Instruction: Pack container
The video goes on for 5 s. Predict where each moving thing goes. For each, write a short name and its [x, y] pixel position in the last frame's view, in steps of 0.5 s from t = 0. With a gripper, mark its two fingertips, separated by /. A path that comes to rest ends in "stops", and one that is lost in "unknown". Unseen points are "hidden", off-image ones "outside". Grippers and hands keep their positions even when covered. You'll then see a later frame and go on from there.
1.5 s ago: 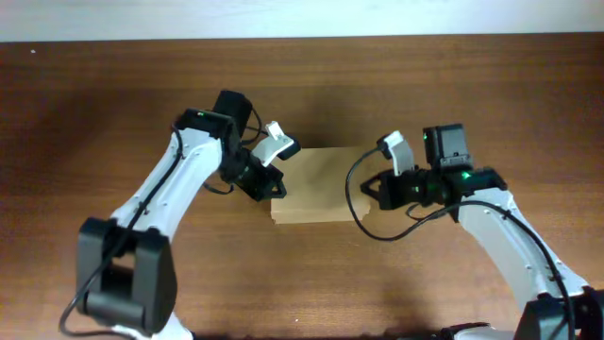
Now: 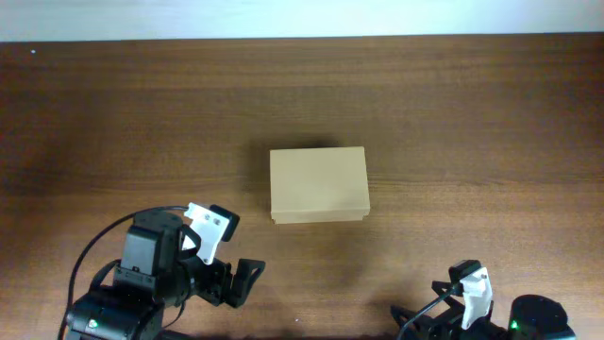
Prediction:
robot's left gripper: [221, 245]/[263, 266] [220, 245]/[263, 265] [199, 221]/[248, 242] [209, 232]/[252, 251] [216, 234]/[257, 254] [224, 236]/[264, 260] stops
robot's right gripper: [393, 309]/[431, 286] [393, 309]/[431, 286] [393, 309]/[431, 286] [393, 309]/[431, 286] [393, 309]/[431, 286] [393, 309]/[431, 286] [393, 309]/[431, 286] [374, 271]/[409, 239] [365, 264]/[400, 238] stops

